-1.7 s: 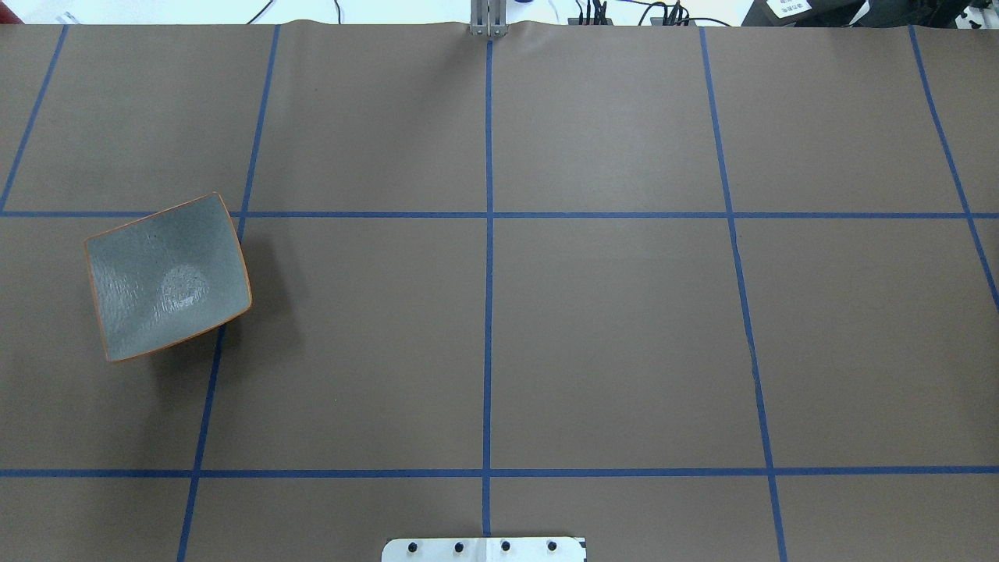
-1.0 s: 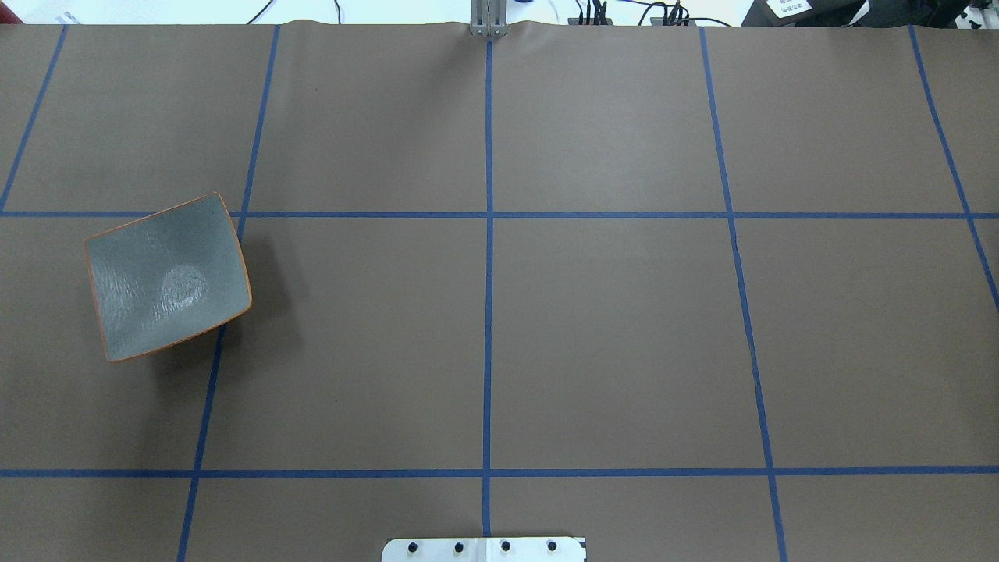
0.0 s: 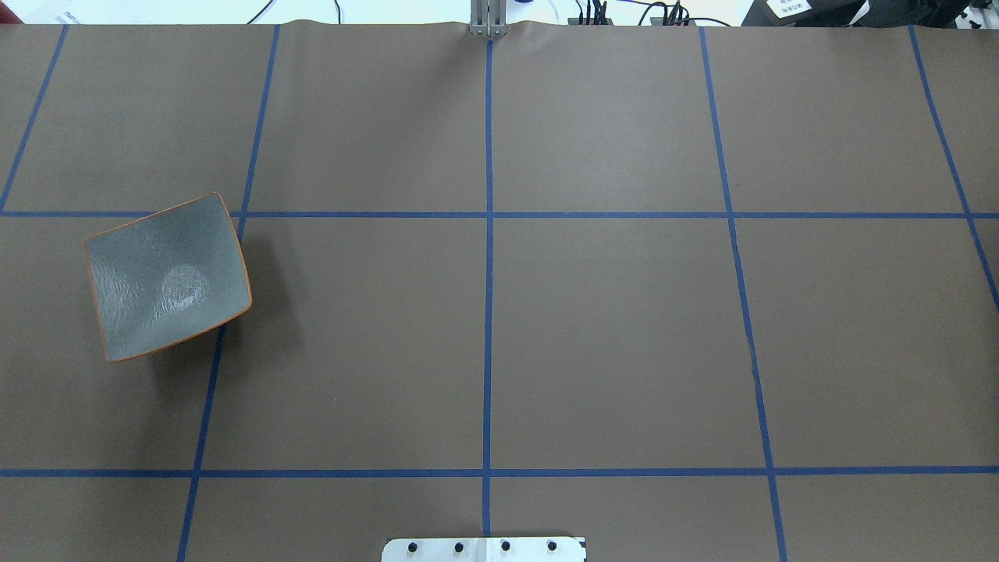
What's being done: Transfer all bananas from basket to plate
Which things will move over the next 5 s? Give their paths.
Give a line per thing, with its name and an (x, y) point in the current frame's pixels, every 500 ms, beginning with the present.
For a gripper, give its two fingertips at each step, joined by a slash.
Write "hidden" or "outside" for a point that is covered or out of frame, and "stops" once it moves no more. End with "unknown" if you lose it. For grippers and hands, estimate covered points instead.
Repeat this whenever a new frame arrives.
long yellow banana: hidden hidden hidden hidden (813, 118) (645, 191) (526, 262) (505, 271) (481, 264) (460, 249) (457, 244)
robot's left gripper: outside outside outside outside outside (129, 110)/(187, 98) (239, 125)/(297, 106) (333, 152)/(388, 122) (371, 150)/(422, 111) (393, 142)/(442, 97) (426, 191)/(478, 151)
robot's right gripper: outside outside outside outside (791, 121)/(823, 121) (603, 192)/(638, 193) (504, 261)/(540, 261) (479, 281)/(516, 280) (459, 273)/(497, 273) (436, 262)/(474, 263) (433, 257)/(471, 258)

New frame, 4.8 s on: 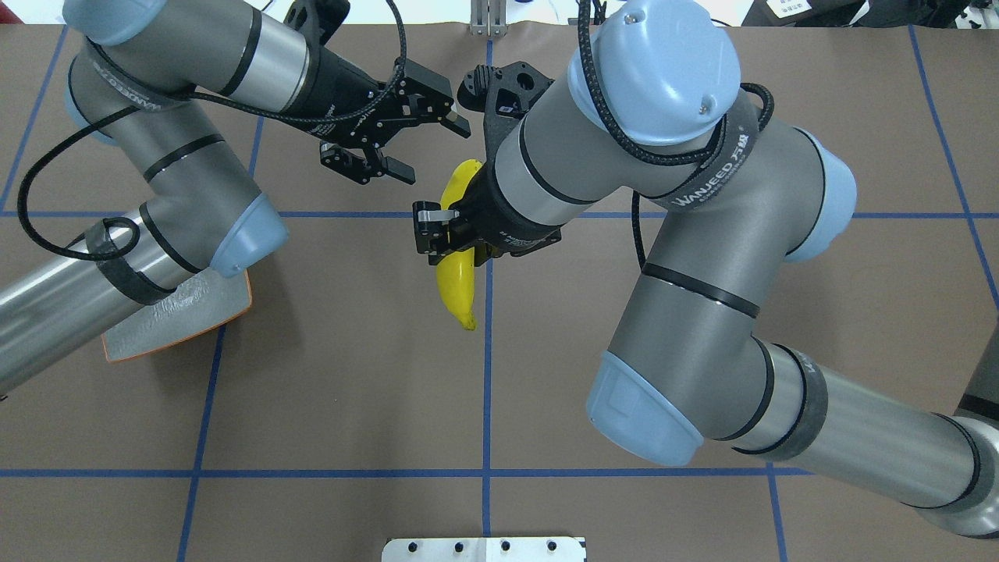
long yellow banana: (457, 244) (457, 244) (456, 242) (456, 243) (457, 244) (413, 224) (330, 182) (240, 186) (175, 219) (170, 252) (166, 275)
robot's left gripper: (417, 176)/(467, 134) (442, 218)/(495, 181) (456, 227)/(499, 198) (464, 228)/(490, 207) (462, 229)/(488, 207) (433, 220)/(457, 200) (333, 164)/(358, 149) (242, 167)/(275, 170) (172, 199)/(205, 211) (166, 236)/(196, 250) (158, 240)/(200, 259)
robot's right gripper: (434, 257)/(471, 258) (433, 256)/(471, 257) (433, 256)/(470, 257) (433, 255)/(471, 256) (413, 239)/(493, 245) (473, 196)/(551, 212) (566, 150)/(637, 173) (590, 138)/(660, 162) (603, 138)/(671, 161) stops

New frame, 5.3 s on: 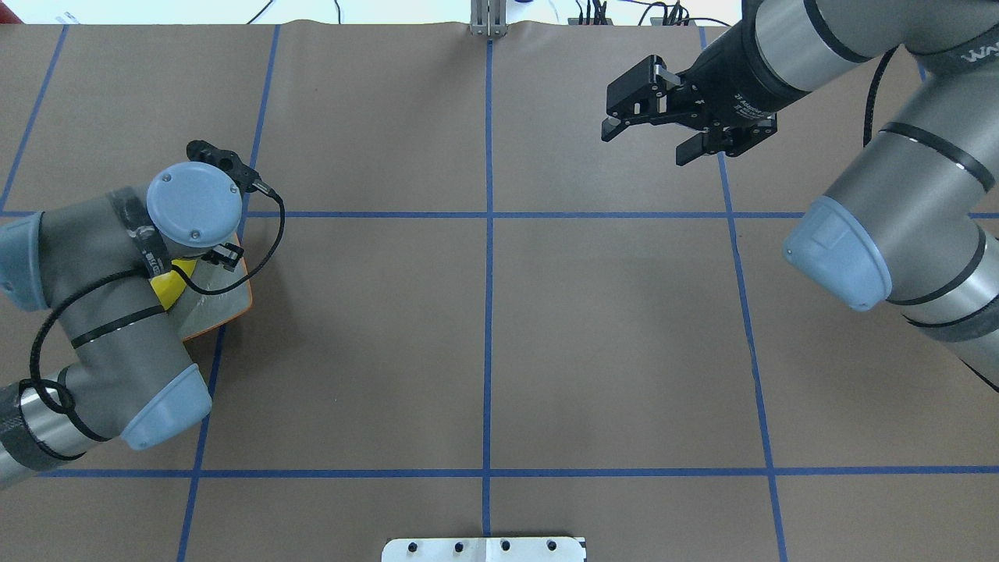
robot's left gripper: (148, 225)/(210, 256) (157, 198)/(224, 223) (196, 181)/(266, 197) (214, 180)/(282, 194) (240, 191)/(306, 202) (252, 199)/(316, 210) (261, 204)/(324, 215) (275, 205)/(337, 216) (280, 204)/(342, 214) stops
robot's right gripper: (606, 135)/(674, 157) (660, 121)/(726, 136) (804, 138)/(866, 137) (953, 160)/outside outside (992, 234)/outside outside outside outside outside outside

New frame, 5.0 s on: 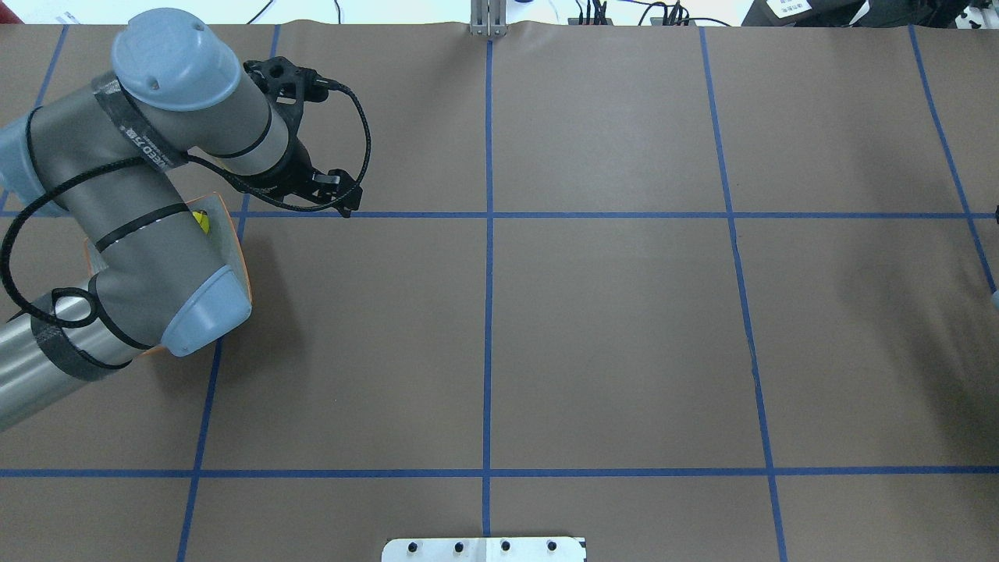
curved yellow banana: hidden hidden hidden hidden hidden hidden hidden (884, 108) (793, 133) (691, 162) (608, 196)
robot's left gripper: (284, 201)/(346, 211) (284, 201)/(346, 212) (284, 201)/(346, 212) (283, 203)/(345, 213) (283, 205)/(343, 215) (287, 204)/(346, 213) (302, 200)/(361, 203) (332, 196)/(390, 183) (359, 195)/(411, 167) (404, 207)/(447, 162) (455, 210)/(486, 149)
robot's right gripper: outside outside outside outside outside outside outside (907, 105)/(939, 99) (768, 129)/(797, 131) (662, 150)/(689, 158) (581, 187)/(609, 194)

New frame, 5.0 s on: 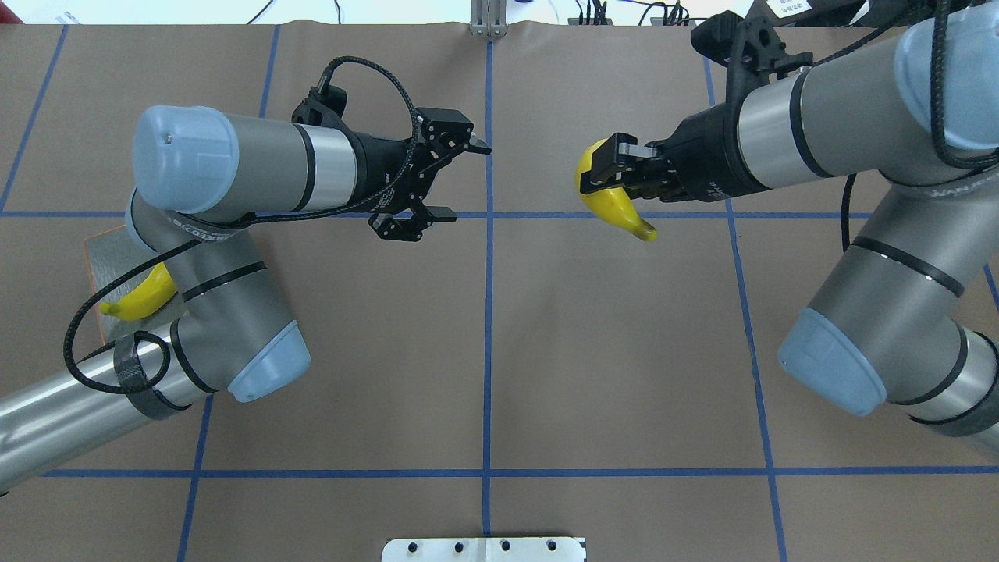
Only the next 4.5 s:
curved yellow banana: (609, 195) (570, 224) (556, 239) (556, 241) (556, 242) (556, 244) (555, 245) (553, 245) (552, 245) (522, 253)
robot's left gripper: (454, 210)/(486, 150) (476, 206)/(501, 136) (487, 212)/(513, 142) (513, 245)/(545, 178) (523, 249)/(556, 184) (531, 250)/(561, 191) (544, 236)/(559, 207) (545, 235)/(559, 206) (541, 236)/(555, 207) (521, 239)/(534, 212)
robot's right gripper: (582, 186)/(610, 194) (542, 223)/(571, 228) (530, 239)/(560, 243) (529, 242)/(558, 246) (528, 243)/(558, 247) (527, 244)/(557, 247) (530, 245)/(560, 248) (521, 244)/(569, 252) (534, 227)/(599, 242) (670, 123)/(727, 154)

